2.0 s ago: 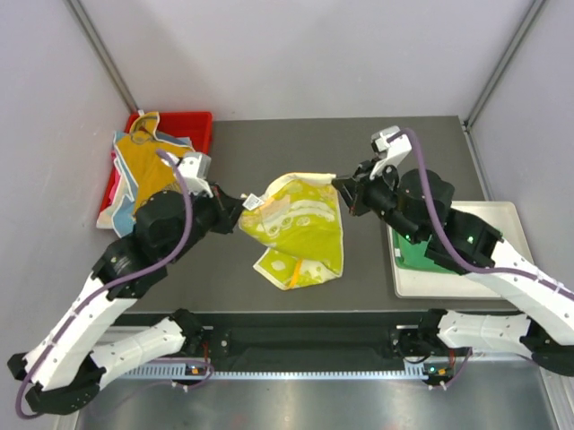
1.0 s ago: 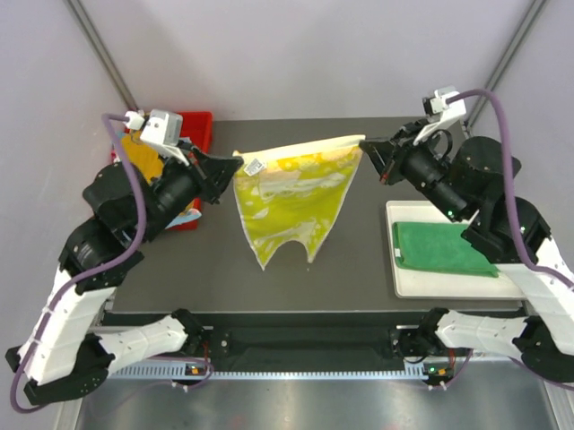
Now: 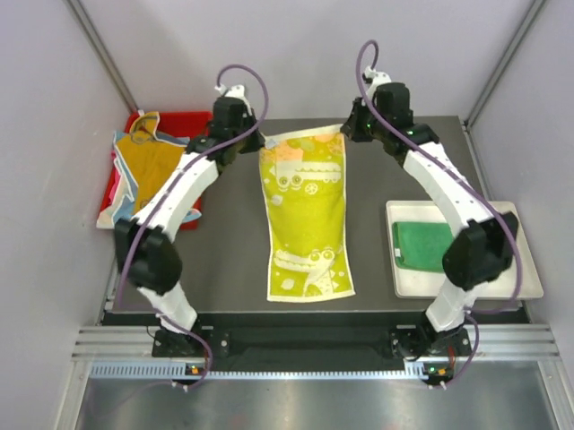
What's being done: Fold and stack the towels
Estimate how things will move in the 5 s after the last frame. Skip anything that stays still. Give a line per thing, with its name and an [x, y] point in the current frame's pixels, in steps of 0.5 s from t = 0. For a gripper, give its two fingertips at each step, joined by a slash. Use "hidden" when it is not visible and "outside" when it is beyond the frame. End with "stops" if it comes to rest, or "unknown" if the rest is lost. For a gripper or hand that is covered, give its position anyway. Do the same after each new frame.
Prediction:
yellow-green crocodile towel: [307, 216] [308, 212] [309, 230] [309, 239] [309, 241] stops
robot's left gripper: [262, 140]/[262, 140] [270, 136]/[270, 136] [273, 189]/[273, 189] [275, 212]/[275, 212] [273, 226]/[273, 226] [274, 231]/[274, 231] [272, 236]/[272, 236] [271, 244]/[271, 244] [273, 252]/[273, 252] [268, 258]/[275, 258] [275, 245]/[281, 245]
robot's right gripper: [343, 129]/[343, 129] [345, 133]/[345, 133] [348, 177]/[348, 177] [350, 206]/[350, 206] [348, 223]/[348, 223] [349, 227]/[349, 227] [348, 231]/[348, 231] [349, 239]/[349, 239] [349, 245]/[349, 245] [348, 250]/[355, 251] [348, 245]/[357, 245]

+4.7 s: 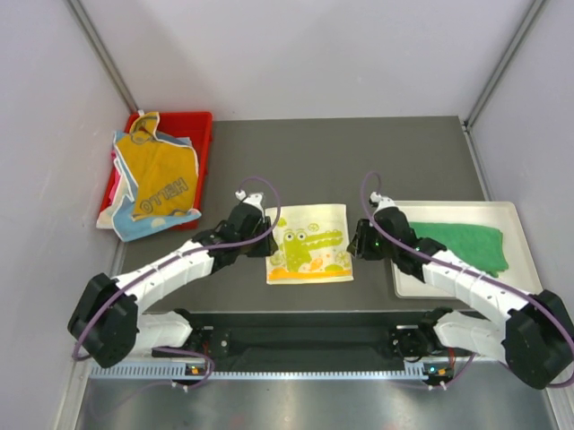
robot's left gripper: [269, 248]/[276, 248] [273, 265]/[278, 264] [262, 223]/[270, 222] [274, 201]/[279, 200] [287, 203]/[291, 202] [292, 211]/[295, 210] [286, 207]/[289, 207] [274, 206]/[277, 206] [260, 211]/[264, 210] [249, 208]/[260, 206] [248, 219]/[258, 218]
robot's right gripper: [349, 248]/[357, 248] [349, 248]/[357, 248] [347, 219]/[356, 220] [333, 202]/[339, 202] [310, 204]/[312, 205] [302, 209]/[304, 209] [313, 208]/[315, 209] [337, 206]/[339, 207] [341, 208]/[343, 209] [344, 209]/[346, 209] [340, 196]/[345, 196]

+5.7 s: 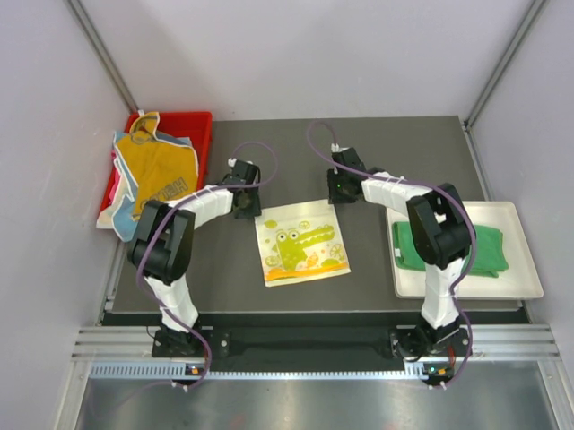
yellow-green crocodile towel: [300, 243] [300, 243] [300, 243] [300, 243] [300, 243] [300, 243] [300, 243] [301, 241] [302, 232] [301, 223] [301, 224]
robot's left gripper: [249, 216]/[257, 215] [254, 207]/[262, 206] [248, 202]/[260, 201] [247, 217]/[258, 215] [249, 218]/[258, 216] [253, 211]/[261, 210] [251, 216]/[258, 214] [256, 214]/[256, 214] [264, 198]/[264, 198] [267, 183]/[267, 183] [264, 191]/[264, 191]
robot's right gripper: [330, 201]/[337, 200] [330, 200]/[338, 199] [328, 201]/[335, 200] [327, 202]/[335, 201] [329, 204]/[334, 203] [330, 204]/[333, 204] [328, 204]/[332, 203] [329, 203]/[330, 202] [339, 197]/[339, 197] [343, 194]/[343, 194] [346, 196]/[346, 196]

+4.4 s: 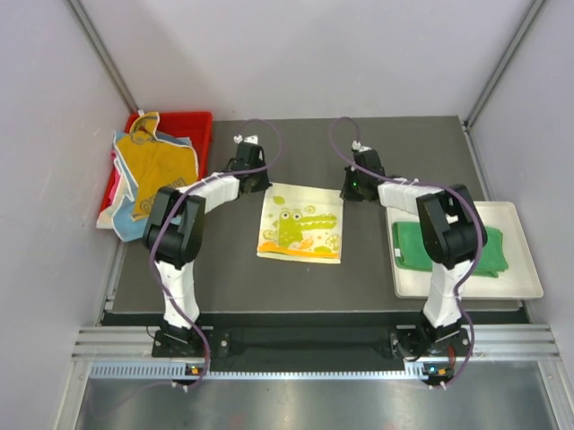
yellow-green crocodile towel: [301, 223] [301, 223] [300, 230] [299, 234] stops
robot's left gripper: [267, 184]/[267, 184] [265, 187]/[265, 187] [259, 207]/[259, 207] [257, 226]/[257, 226] [256, 234]/[256, 234] [251, 234]/[255, 233] [261, 220]/[264, 219] [268, 232]/[270, 232] [266, 236]/[268, 236] [291, 230]/[293, 230] [298, 238]/[300, 238]
robot's right gripper: [342, 194]/[342, 194] [347, 192]/[347, 192] [341, 215]/[341, 215] [342, 230]/[342, 230] [341, 240]/[342, 240] [341, 235]/[348, 235] [338, 239]/[345, 240] [340, 244]/[340, 244] [337, 243]/[346, 243] [338, 243]/[340, 243] [340, 244]/[340, 244]

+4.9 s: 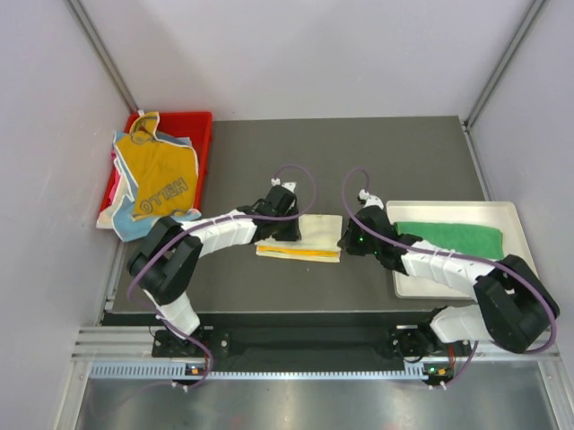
yellow-green crocodile towel: [299, 236] [300, 238] [300, 238] [300, 239] [300, 240] [300, 240] [299, 240] [299, 240] [299, 240] [302, 241] [318, 243]
robot's left gripper: [298, 237]/[300, 237] [298, 246]/[300, 246] [292, 242]/[293, 242] [270, 243]/[270, 243] [269, 248]/[269, 248] [294, 237]/[294, 236] [264, 247]/[265, 247] [269, 238]/[272, 238] [258, 258]/[259, 257] [258, 259]/[259, 259] [275, 241]/[276, 240]
robot's right gripper: [339, 243]/[339, 243] [340, 252]/[340, 252] [340, 243]/[344, 243] [328, 237]/[332, 237] [331, 250]/[334, 250] [334, 243]/[347, 244] [329, 243]/[343, 244] [332, 241]/[347, 242] [327, 240]/[342, 242] [327, 242]/[332, 242] [347, 243]/[348, 243]

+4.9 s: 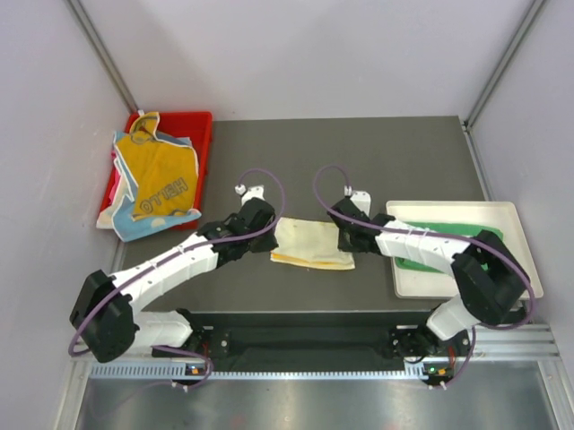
yellow-green crocodile towel: [313, 243] [352, 248] [382, 241] [404, 236] [419, 235] [432, 236] [440, 240] [443, 244] stops
robot's left gripper: [274, 242]/[275, 242] [294, 238]/[295, 238] [299, 242]/[300, 242] [303, 246]/[304, 246] [303, 248]/[304, 248] [302, 251]/[303, 251] [302, 251]/[303, 251] [301, 247]/[302, 248] [242, 179]/[252, 176] [173, 198]/[183, 190] [132, 217]/[140, 206]
robot's right gripper: [345, 244]/[346, 244] [384, 242]/[385, 241] [418, 236]/[420, 236] [442, 230]/[444, 230] [456, 231]/[457, 231] [473, 233]/[475, 233] [468, 235]/[492, 238] [455, 223]/[491, 233] [363, 192]/[397, 193] [332, 209]/[362, 204] [327, 215]/[356, 208]

